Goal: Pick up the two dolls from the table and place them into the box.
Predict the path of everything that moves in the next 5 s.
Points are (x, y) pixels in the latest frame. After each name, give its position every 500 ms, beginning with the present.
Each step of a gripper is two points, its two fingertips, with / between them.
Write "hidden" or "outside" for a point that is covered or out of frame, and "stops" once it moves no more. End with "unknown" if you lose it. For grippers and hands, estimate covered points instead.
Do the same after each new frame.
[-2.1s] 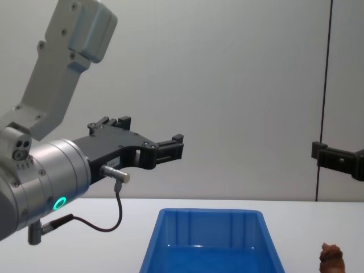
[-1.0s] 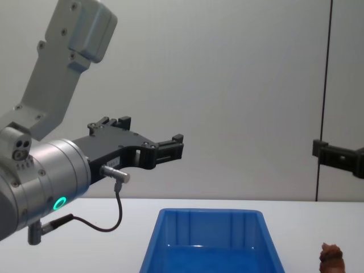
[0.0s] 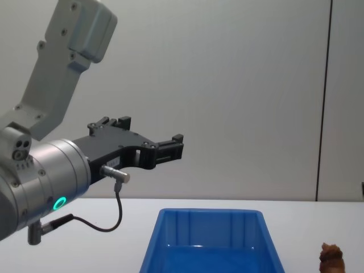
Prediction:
pink pig figurine: hidden hidden hidden hidden hidden hidden (349, 195) (311, 162) hidden hidden hidden
right gripper: (363, 188)/(363, 175) outside outside outside outside outside (350, 208)/(356, 199) (300, 175)/(319, 166) (268, 187)/(297, 174) (236, 198)/(275, 181) (247, 218)/(291, 199)

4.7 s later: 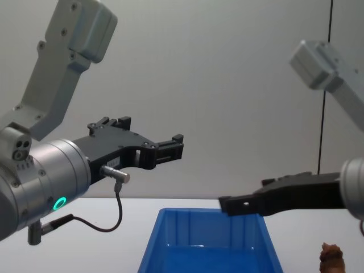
brown lion figurine: (332, 265) (332, 265) (332, 265) (332, 265) (332, 265) (326, 254) (305, 215) (259, 227) (233, 263) (231, 267) (231, 267)
right gripper: (223, 202)/(267, 184) (263, 229)/(307, 210) (303, 255)/(347, 235) (312, 272)/(355, 260) (330, 272)/(349, 271) (318, 260)/(337, 253) (293, 219)/(312, 210) (251, 197)/(274, 187) (223, 206)/(258, 192) (249, 201)/(290, 185) (278, 197)/(319, 180)

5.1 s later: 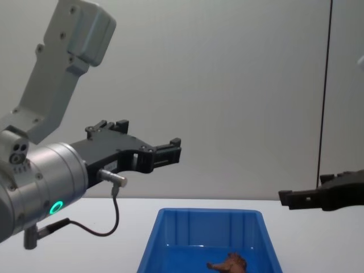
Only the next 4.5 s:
small blue toy: hidden hidden hidden hidden hidden hidden hidden (93, 248) (125, 192) (163, 169)
left gripper: (124, 124)/(176, 142) (96, 158)/(148, 178) (69, 205)/(122, 226) outside outside outside outside (86, 245)/(110, 254) (119, 187)/(141, 197) (151, 155)/(181, 172)
right gripper: (283, 196)/(325, 179) (290, 195)/(331, 178) (293, 195)/(335, 177) stops

